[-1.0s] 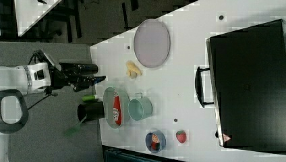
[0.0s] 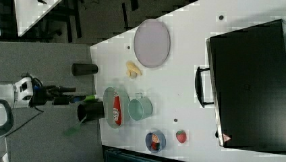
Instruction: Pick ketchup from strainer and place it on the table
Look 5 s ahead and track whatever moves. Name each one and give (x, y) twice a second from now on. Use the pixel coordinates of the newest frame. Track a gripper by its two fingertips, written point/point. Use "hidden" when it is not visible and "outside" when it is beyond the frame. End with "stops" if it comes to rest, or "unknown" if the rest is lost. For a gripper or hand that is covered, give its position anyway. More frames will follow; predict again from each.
red ketchup bottle: (117, 109) (117, 109) (117, 109) (117, 109) (117, 109) (118, 109) (108, 106) (90, 102) (109, 86) (130, 68) (156, 65)
robot gripper: (85, 98)/(76, 90) (92, 107)/(83, 103) (98, 117)/(91, 116) (114, 117)/(106, 117) (119, 116)/(111, 115) (121, 115)/(115, 114) (112, 113)/(107, 112) (95, 110)/(91, 109) (115, 95)/(110, 94) (136, 79)/(130, 79) (161, 78)/(155, 77)

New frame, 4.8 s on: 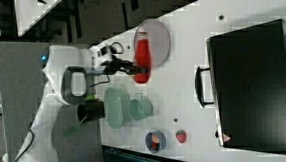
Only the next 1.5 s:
red ketchup bottle: (142, 58) (175, 75) (173, 80) (171, 85)
robot gripper: (148, 70)/(143, 70) (179, 88)/(172, 86) (175, 90)/(168, 88) (171, 91)/(164, 90)

